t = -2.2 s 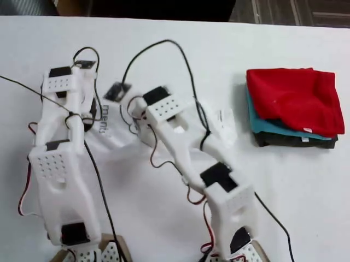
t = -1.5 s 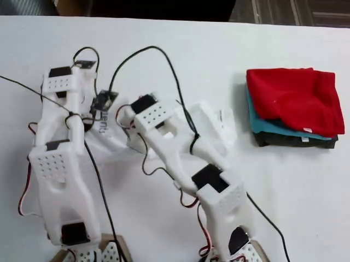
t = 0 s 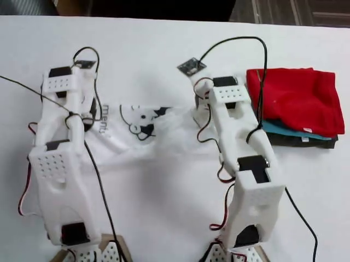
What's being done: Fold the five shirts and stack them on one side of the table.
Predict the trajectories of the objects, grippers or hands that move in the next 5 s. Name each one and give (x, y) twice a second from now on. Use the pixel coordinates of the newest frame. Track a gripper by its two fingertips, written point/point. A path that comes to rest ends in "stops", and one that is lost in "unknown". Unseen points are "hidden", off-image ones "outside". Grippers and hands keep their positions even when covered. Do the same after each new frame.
white printed shirt: (156, 134) (156, 134) (156, 134) (156, 134) (156, 134) (149, 134) (125, 135) (120, 131) (139, 125) (147, 125) (148, 127)
left gripper: (89, 128)/(92, 119) (87, 129)/(90, 118) (84, 130)/(87, 117) (83, 131)/(85, 117) (84, 130)/(85, 117) (76, 131)/(78, 120) (50, 134)/(52, 124) (66, 121)/(69, 113) (131, 105)/(135, 100) (167, 108)/(171, 103) (172, 115)/(178, 109)
right gripper: (205, 125)/(202, 120) (207, 136)/(205, 130) (211, 147)/(208, 141) (213, 157)/(211, 151) (213, 157)/(211, 151) (213, 157)/(211, 151) (213, 157)/(211, 151) (217, 158)/(215, 153) (229, 163)/(228, 157) (236, 165)/(235, 159) (235, 165)/(234, 159)

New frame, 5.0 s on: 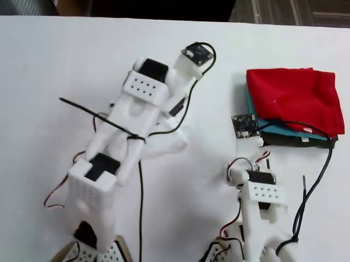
left gripper: (173, 115)/(178, 110) (119, 120)/(127, 107) (26, 121)/(31, 106) (18, 144)/(22, 130) (10, 167)/(14, 154) (7, 177)/(11, 166) (7, 180)/(11, 169) stops
right gripper: (235, 165)/(234, 159) (230, 158)/(229, 152) (222, 146)/(220, 140) (188, 135)/(185, 129) (155, 124)/(151, 118) (139, 116)/(135, 110) (137, 110)/(131, 103) (145, 116)/(138, 109) (153, 122)/(145, 114) (161, 130)/(153, 122) (158, 145)/(152, 137)

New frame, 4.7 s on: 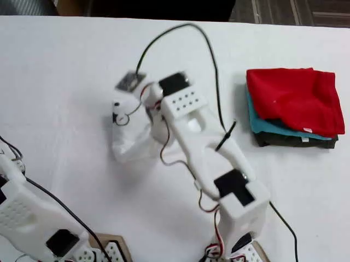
white printed shirt: (151, 127) (151, 127) (151, 127) (151, 127) (150, 127) (150, 127) (153, 127) (156, 126) (157, 126) (158, 130) (159, 133)
right gripper: (165, 137)/(157, 129) (154, 151)/(148, 143) (164, 148)/(158, 141) (163, 150)/(157, 142) (155, 152)/(149, 145) (161, 143)/(156, 137) (177, 130)/(172, 124) (189, 117)/(185, 112) (194, 126)/(188, 120) (182, 118)/(175, 110) (171, 121)/(163, 111)

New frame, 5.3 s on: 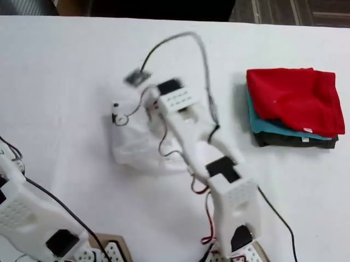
white printed shirt: (160, 134) (160, 134) (160, 134) (161, 128) (160, 124) (160, 125) (159, 127) stops
right gripper: (165, 129)/(157, 119) (179, 117)/(173, 105) (187, 110)/(183, 100) (185, 98)/(182, 92) (184, 92)/(180, 86) (176, 106)/(171, 98) (164, 126)/(158, 118) (152, 146)/(145, 137) (158, 142)/(152, 133) (170, 132)/(163, 123) (181, 122)/(175, 112)

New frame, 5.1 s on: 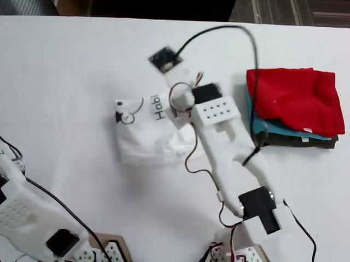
white printed shirt: (161, 129) (161, 129) (162, 129) (165, 127) (167, 124) (196, 113) (247, 89) (264, 75) (270, 72) (276, 68) (287, 74)
right gripper: (184, 120)/(177, 110) (185, 120)/(180, 107) (184, 122)/(181, 112) (185, 119)/(183, 110) (187, 113)/(184, 107) (208, 105)/(205, 100) (248, 91)/(244, 86) (268, 80)/(264, 75) (276, 77)/(272, 72) (284, 73)/(281, 68) (298, 78)/(295, 73)

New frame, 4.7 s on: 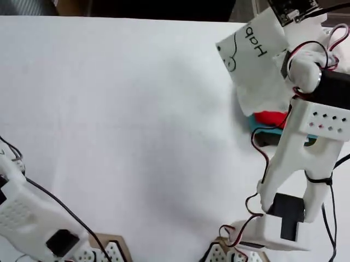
white printed shirt: (279, 67) (293, 80) (295, 92) (300, 95) (302, 97) stops
right gripper: (288, 71)/(284, 67) (306, 82)/(302, 77) (318, 91)/(316, 85) (324, 96)/(323, 89) (318, 89)/(320, 77) (272, 87)/(272, 75) (261, 118)/(260, 108) (229, 144)/(224, 135) (207, 182)/(203, 176) stops

